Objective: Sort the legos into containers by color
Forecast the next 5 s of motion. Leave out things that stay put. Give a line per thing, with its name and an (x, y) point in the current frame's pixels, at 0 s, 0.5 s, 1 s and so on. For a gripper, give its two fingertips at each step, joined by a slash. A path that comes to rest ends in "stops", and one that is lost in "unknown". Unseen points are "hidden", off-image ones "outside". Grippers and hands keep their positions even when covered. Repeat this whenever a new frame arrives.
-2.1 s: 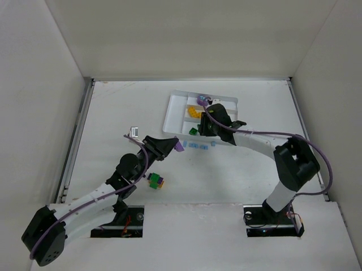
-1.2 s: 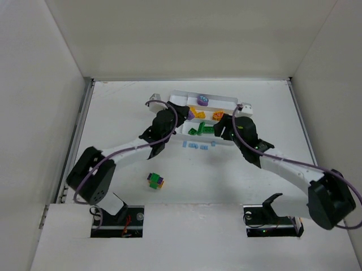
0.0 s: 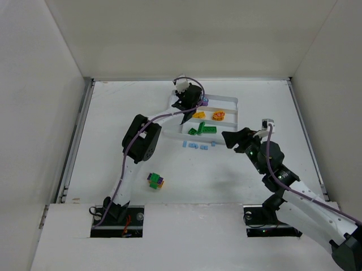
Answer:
yellow brick with black stripes: (156, 183) (156, 183) (156, 183) (156, 183) (156, 183) (156, 183) (156, 183) (156, 182) (182, 151) (192, 134) (189, 126)
green rectangular brick: (154, 183) (154, 183) (154, 183) (154, 183) (154, 183) (154, 183) (154, 183) (154, 182) (181, 149) (194, 131) (193, 124)
purple curved brick: (156, 179) (156, 179) (156, 179) (156, 179) (156, 179) (156, 179) (156, 179) (157, 178) (185, 146) (199, 129) (198, 122)
green square brick: (155, 178) (155, 178) (155, 178) (155, 178) hidden hidden hidden hidden hidden (203, 127) (202, 121)
robot's left gripper: (188, 97)/(194, 94) (190, 94)/(195, 92) (188, 97)/(196, 94) (182, 89)/(191, 85) (147, 115)/(154, 110) (132, 136)/(138, 130) (129, 145)/(134, 139) (132, 148)/(137, 141) (150, 144)/(156, 139) (176, 139)/(180, 135) (183, 129)/(186, 125)
robot's right gripper: (223, 132)/(232, 133) (221, 133)/(230, 134) (220, 134)/(229, 135) (200, 158)/(206, 156) (169, 186)/(179, 171) (154, 183)/(163, 170) (152, 180)/(157, 171) (154, 176)/(158, 171) (185, 143)/(190, 142) (202, 123)/(204, 126) (202, 117)/(202, 121)

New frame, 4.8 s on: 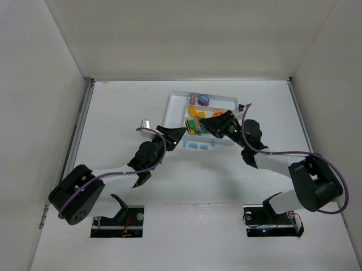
yellow brick with black stripes: (189, 128) (189, 124) (191, 124) (187, 121) (189, 115) (202, 109) (210, 111) (209, 114) stops
green rectangular brick: (192, 125) (193, 122) (195, 121) (199, 120) (207, 119) (222, 116) (226, 124) (226, 125) (225, 125) (223, 127) (221, 128)
purple curved brick: (197, 123) (198, 121) (200, 120) (204, 119) (212, 118) (228, 116) (232, 124) (232, 124) (231, 125) (229, 126) (227, 127)
green square brick: (202, 121) (202, 119) (205, 118) (209, 118) (216, 117) (233, 116) (236, 124) (236, 124) (235, 125) (233, 126) (231, 127)
robot's left gripper: (181, 132)/(185, 128) (186, 126)/(189, 123) (189, 124)/(192, 122) (187, 124)/(189, 121) (186, 118)/(188, 115) (198, 111)/(202, 108) (207, 112)/(211, 108) (206, 115)/(211, 112) (205, 114)/(212, 108) (202, 120)/(208, 115) (216, 128)/(221, 124)
robot's right gripper: (201, 120)/(202, 123) (201, 118)/(200, 121) (204, 116)/(203, 120) (207, 116)/(206, 120) (214, 117)/(213, 121) (230, 114)/(232, 116) (234, 122)/(237, 125) (234, 122)/(237, 125) (233, 123)/(236, 126) (231, 124)/(234, 127) (229, 125)/(233, 127)

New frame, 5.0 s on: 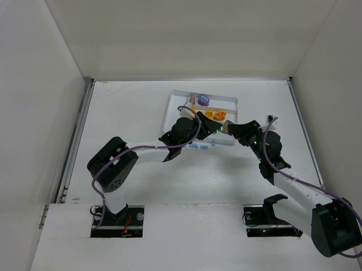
green rectangular brick: (221, 128) hidden hidden (210, 125) (214, 128) (218, 132) (222, 136) hidden hidden hidden hidden
robot's left gripper: (216, 128)/(221, 124) (219, 129)/(222, 127) (218, 129)/(220, 127) (209, 125)/(212, 124) (219, 127)/(221, 126) (211, 131)/(217, 127) (217, 133)/(223, 132) (218, 131)/(228, 133) (219, 132)/(228, 135) (223, 131)/(229, 133) (223, 131)/(228, 133)

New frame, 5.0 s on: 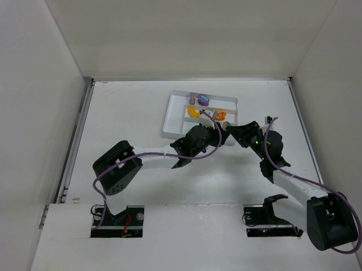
purple curved brick: (225, 129) (206, 121) (204, 118) (208, 106) (217, 100) hidden (219, 103) stops
green square brick: (230, 128) (231, 126) (229, 127) (223, 130) (221, 128) (221, 128) (221, 128) (221, 128) hidden hidden hidden
robot's left gripper: (223, 131)/(228, 133) (205, 126)/(210, 127) (201, 123)/(206, 123) (206, 112)/(211, 112) (215, 102)/(219, 100) (213, 105)/(217, 103) (212, 103)/(219, 99) (193, 112)/(198, 111) (176, 143)/(182, 143) (178, 146)/(184, 147) (179, 144)/(186, 145)
robot's right gripper: (228, 127)/(230, 130) (229, 125)/(230, 128) (227, 126)/(231, 129) (227, 124)/(234, 129) (235, 123)/(242, 129) (232, 124)/(239, 130) (232, 126)/(235, 129) (212, 130)/(215, 131) (211, 145)/(216, 145) (212, 144)/(216, 144) (210, 139)/(213, 139)

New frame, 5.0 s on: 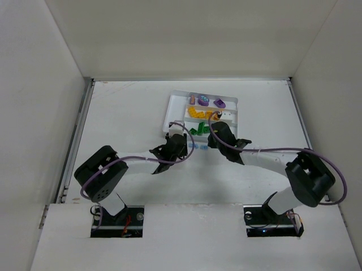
robot's left gripper: (179, 144)/(185, 145) (159, 143)/(166, 142) (171, 147)/(178, 146) (180, 146)/(187, 147) (182, 144)/(188, 144) (183, 144)/(186, 144) (180, 135)/(184, 135) (173, 118)/(177, 118) (177, 123)/(184, 124) (176, 139)/(183, 139) (177, 141)/(183, 141)
robot's right gripper: (209, 138)/(212, 138) (180, 122)/(183, 122) (185, 123)/(190, 124) (204, 140)/(210, 140) (207, 136)/(212, 137) (210, 135)/(215, 135) (211, 134)/(216, 135) (205, 139)/(211, 140) (202, 147)/(209, 146) (204, 150)/(210, 149) (206, 148)/(208, 148)

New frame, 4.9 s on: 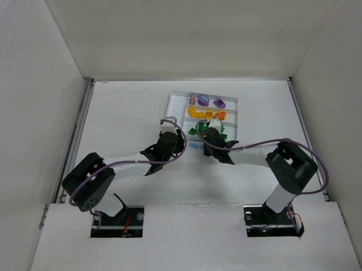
small light blue brick: (191, 145) (191, 145) (191, 145) hidden hidden hidden hidden hidden hidden hidden (176, 131)
robot's left gripper: (177, 140)/(184, 140) (161, 136)/(168, 134) (167, 139)/(173, 138) (188, 145)/(193, 146) (187, 146)/(192, 147) (188, 143)/(194, 144) (189, 142)/(193, 142) (185, 141)/(189, 142) (173, 123)/(178, 123) (171, 126)/(178, 125) (162, 138)/(171, 137)
robot's right gripper: (206, 148)/(208, 148) (188, 132)/(191, 132) (180, 124)/(188, 123) (207, 133)/(214, 133) (208, 134)/(215, 134) (208, 134)/(215, 134) (207, 134)/(214, 134) (208, 135)/(215, 135) (204, 140)/(211, 140) (199, 148)/(206, 147) (202, 147)/(204, 146)

